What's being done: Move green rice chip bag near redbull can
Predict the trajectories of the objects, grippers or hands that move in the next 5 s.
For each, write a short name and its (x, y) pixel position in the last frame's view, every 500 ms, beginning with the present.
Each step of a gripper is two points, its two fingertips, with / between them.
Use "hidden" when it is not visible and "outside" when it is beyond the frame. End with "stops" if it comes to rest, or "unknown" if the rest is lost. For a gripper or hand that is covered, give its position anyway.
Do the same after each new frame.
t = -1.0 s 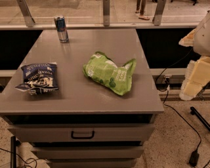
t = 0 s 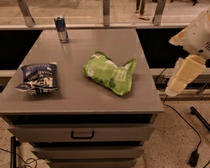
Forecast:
green rice chip bag: (111, 73) (111, 73) (111, 73) (111, 73) (111, 73) (111, 73) (111, 73) (111, 73) (110, 73) (112, 68) (116, 55)
robot gripper: (170, 94)/(170, 42) (149, 91)/(153, 43) (129, 88)/(140, 45) (116, 88)/(131, 49) (107, 87)/(124, 52) (103, 88)/(120, 55) (101, 90)/(118, 59) (101, 91)/(117, 62) (103, 90)/(116, 64) (107, 81)/(115, 67) (113, 65)/(117, 57)

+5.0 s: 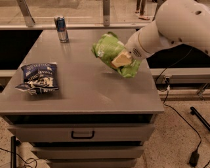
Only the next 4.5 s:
green rice chip bag: (116, 55) (117, 40) (116, 31) (108, 29) (96, 26) (92, 25) (88, 23) (84, 22) stops
robot gripper: (113, 65)/(117, 57) (112, 49)/(117, 42) (111, 40)/(116, 33) (104, 37)/(108, 30) (92, 33)/(96, 27) (88, 32)/(92, 26) (83, 30)/(87, 25) (80, 28)/(84, 23) (78, 27)/(83, 22) (78, 28)/(82, 23)

